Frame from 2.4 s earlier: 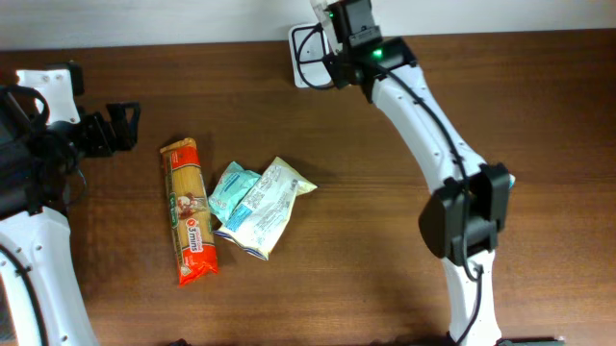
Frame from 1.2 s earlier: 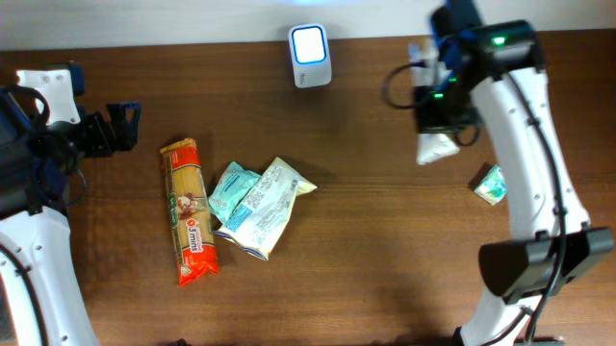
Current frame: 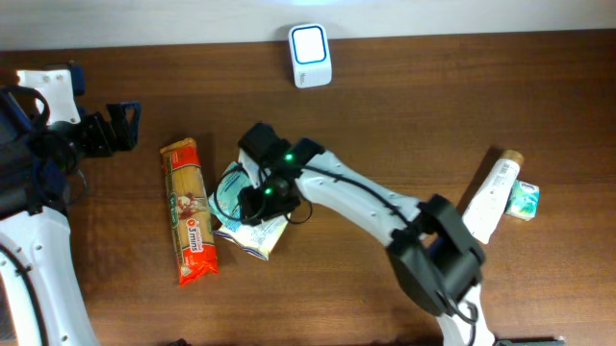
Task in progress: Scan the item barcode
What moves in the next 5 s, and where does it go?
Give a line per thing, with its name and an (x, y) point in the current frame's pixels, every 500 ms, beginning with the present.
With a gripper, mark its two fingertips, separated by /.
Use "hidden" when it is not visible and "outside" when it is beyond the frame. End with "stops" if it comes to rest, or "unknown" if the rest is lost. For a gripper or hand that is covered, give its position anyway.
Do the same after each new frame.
large cream printed pouch: (262, 210) (276, 213) (284, 214) (291, 203) (302, 184) (310, 173) (306, 192) (306, 199) (303, 200) (296, 202) (321, 200)
teal wipes packet: (233, 191) (233, 191) (231, 193) (230, 194) (232, 193) (231, 189) (223, 179) stops
right gripper: (244, 217)/(258, 221) (277, 199)/(287, 202) (265, 210)/(273, 210) (257, 214)/(266, 213) (297, 185)/(305, 186) (330, 164)/(338, 168) (336, 177)/(343, 179) (333, 187)/(356, 184) (316, 208)/(327, 205) (328, 198)/(336, 202) (341, 186)/(353, 196)

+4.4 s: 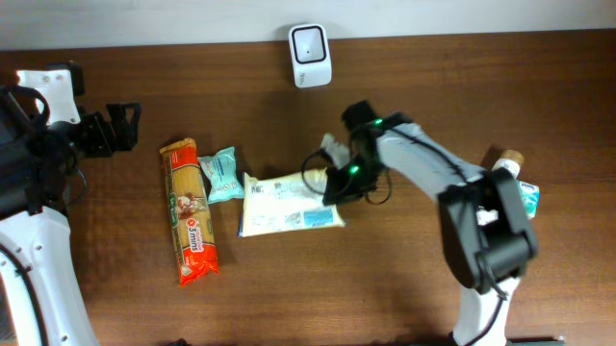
large cream printed pouch: (291, 203) (316, 200) (336, 198) (331, 186) (323, 153) (371, 45) (362, 19) (367, 17) (420, 75) (476, 175) (456, 173)
right gripper: (325, 200)/(332, 203) (338, 188)/(350, 197) (348, 181)/(362, 195) (349, 177)/(359, 188) (355, 152)/(362, 158) (371, 46)/(380, 51) (357, 24)/(369, 20) (359, 21)/(372, 15) (433, 96)/(441, 104) (505, 170)/(510, 176) (327, 136)/(335, 149)

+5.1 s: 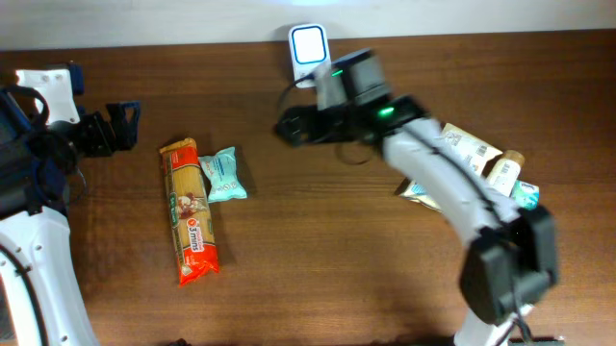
teal wipes packet: (222, 176) (222, 176) (222, 176) (223, 177) hidden (337, 163) (353, 172) (352, 168) (357, 164) (341, 176) (339, 179)
right gripper: (279, 127)/(289, 141) (252, 153)/(262, 169) (227, 177)/(238, 195) (221, 172)/(230, 189) (277, 173)/(287, 178) (322, 180)/(328, 175) (337, 149)/(366, 146) (345, 162)/(355, 164) (341, 172)/(357, 158) (317, 204)/(333, 162) (323, 179)/(335, 170)

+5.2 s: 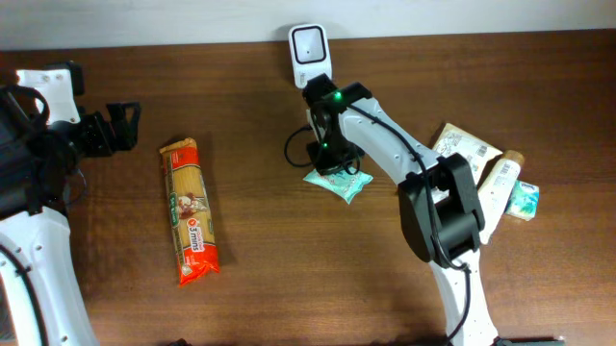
teal wipes packet: (339, 181) (350, 182) (347, 164) (347, 164) (363, 145) (368, 146) (357, 162) (347, 174) (338, 185) (336, 189) (337, 191)
right gripper: (324, 171)/(336, 173) (342, 167)/(353, 173) (342, 178)/(354, 174) (351, 156)/(359, 157) (355, 141)/(365, 142) (341, 136)/(355, 145) (334, 143)/(348, 156) (342, 152)/(353, 159) (350, 161)/(358, 163) (346, 171)/(355, 172) (340, 181)/(350, 184)

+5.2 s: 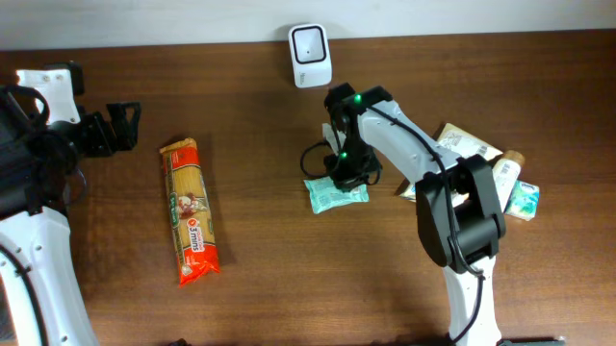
teal wipes packet: (337, 192) (336, 187) (335, 182) (337, 183) (340, 180) (335, 185) (335, 185) (328, 191) (335, 146) (341, 100) (341, 65)
right gripper: (338, 185)/(348, 188) (321, 179)/(332, 182) (304, 173)/(315, 176) (301, 190)/(321, 187) (321, 170)/(336, 169) (307, 178)/(319, 181) (346, 169)/(352, 171) (335, 181)/(342, 182) (346, 139)/(352, 143) (357, 96)/(363, 104) (357, 63)/(363, 71)

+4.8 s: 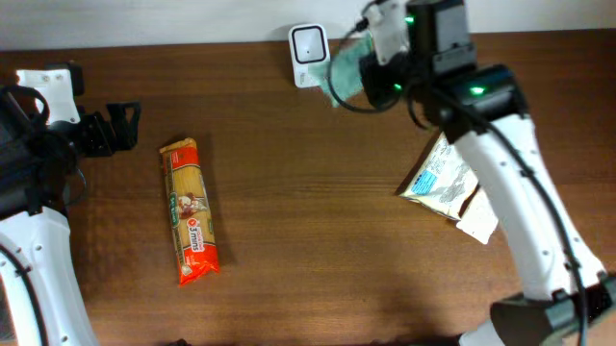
teal wipes packet: (345, 73) (336, 54) (328, 35) (340, 41) (432, 149) (447, 176) (442, 182) stops
orange spaghetti packet: (190, 211) (190, 211) (190, 211) (190, 211) (190, 211) (190, 211) (190, 211) (246, 196) (302, 181) (344, 171) (337, 178)
right gripper: (364, 71)/(370, 81) (347, 52)/(354, 57) (330, 33)/(339, 34) (337, 37)/(347, 36) (436, 134)/(449, 138) (337, 175)/(355, 182) (188, 202)/(212, 211) (238, 192)/(262, 194) (287, 181)/(312, 177) (321, 181)/(344, 167) (302, 204)/(318, 178)

